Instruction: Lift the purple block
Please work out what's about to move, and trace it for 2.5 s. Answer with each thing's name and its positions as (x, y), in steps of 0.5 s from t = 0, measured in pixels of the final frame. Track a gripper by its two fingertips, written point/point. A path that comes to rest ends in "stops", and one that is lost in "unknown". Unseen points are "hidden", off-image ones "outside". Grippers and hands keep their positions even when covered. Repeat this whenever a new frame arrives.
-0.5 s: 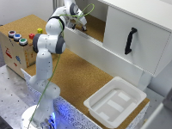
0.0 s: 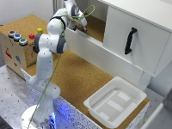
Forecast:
purple block: (84, 28) (84, 28) (84, 28) (83, 29) (81, 31) (79, 33)
gripper: (85, 27)/(79, 24) (87, 28)/(82, 24) (87, 28)/(83, 25) (85, 24)/(83, 22) (82, 24)/(79, 23) (81, 30)/(79, 28)

